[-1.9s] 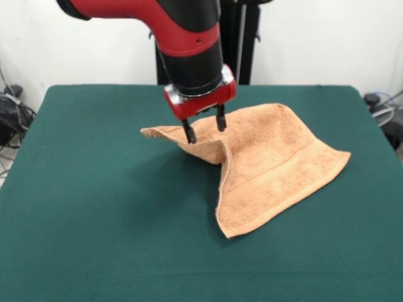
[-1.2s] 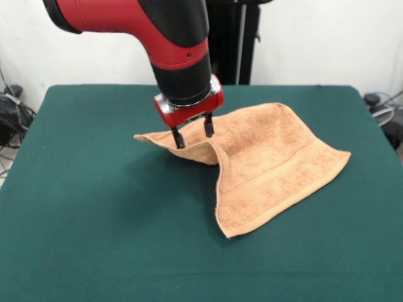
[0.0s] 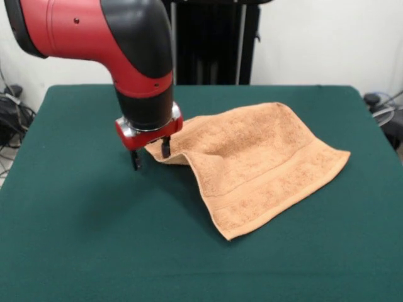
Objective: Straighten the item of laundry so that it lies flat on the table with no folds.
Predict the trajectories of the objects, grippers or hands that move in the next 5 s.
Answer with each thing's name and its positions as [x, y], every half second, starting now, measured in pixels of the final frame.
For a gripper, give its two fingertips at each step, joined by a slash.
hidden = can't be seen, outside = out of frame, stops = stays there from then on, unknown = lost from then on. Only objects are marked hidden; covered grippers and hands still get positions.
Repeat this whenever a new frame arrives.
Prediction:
gripper: [165, 157]/[146, 167] [155, 163]/[135, 172] [156, 163]/[137, 172] [150, 140]/[127, 148] [149, 102]/[125, 108] [201, 90]/[180, 96] [232, 88]/[215, 95] [231, 88]/[214, 94] [226, 95]/[208, 100] [230, 119]/[213, 125] [232, 128]/[216, 134]

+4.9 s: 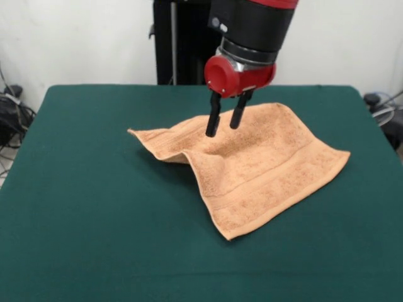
gripper: [232, 127]/[216, 134] [229, 127]/[213, 135] [224, 128]/[207, 135] [217, 126]/[199, 132] [219, 123]/[200, 129] [219, 122]/[200, 129] [218, 122]/[200, 129] [220, 129]/[202, 136] [222, 141]/[205, 148] [222, 148]/[205, 156] [219, 158]/[203, 166]

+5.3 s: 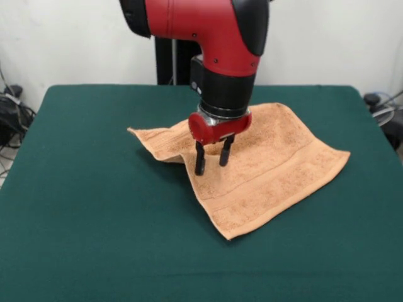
gripper: [221, 164]/[205, 172] [223, 174]/[208, 181] [222, 178]/[207, 185] [220, 178]/[205, 185] [218, 178]/[204, 184] [206, 151]/[190, 157] [192, 106]/[175, 111] [200, 88]/[182, 92] [218, 88]/[202, 92] [244, 84]/[230, 88] [245, 101]/[232, 105]

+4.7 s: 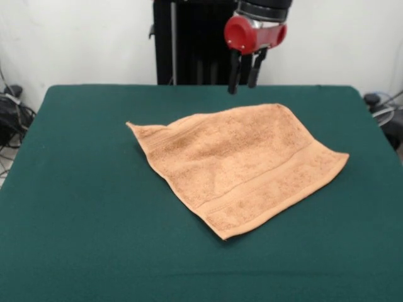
gripper: [250, 86]/[237, 91] [241, 110]/[228, 114] [239, 126]/[227, 132] [233, 136]/[222, 142] [231, 140]/[219, 145] [230, 141]/[219, 144] [226, 136]/[214, 140] [214, 118]/[200, 123] [211, 113]/[196, 117] [221, 114]/[207, 118] [242, 112]/[231, 117]

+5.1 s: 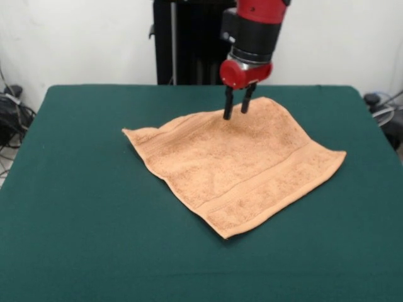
gripper: [243, 112]/[231, 117] [238, 116]/[226, 121] [235, 136]/[223, 140] [234, 136]/[223, 139] [231, 129]/[220, 133] [223, 107]/[210, 111] [232, 98]/[218, 102] [263, 99]/[253, 103] [254, 110]/[242, 113] [239, 122]/[227, 125] [244, 123]/[233, 127]

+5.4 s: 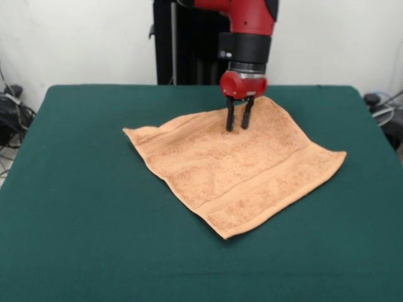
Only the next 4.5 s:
gripper: [244, 127]/[234, 129] [244, 128]/[234, 130] [236, 117]/[224, 120] [229, 91]/[215, 95] [235, 93]/[221, 97] [244, 100]/[230, 103] [256, 106]/[245, 110] [256, 109]/[245, 113] [253, 112]/[241, 115] [253, 121]/[242, 124]

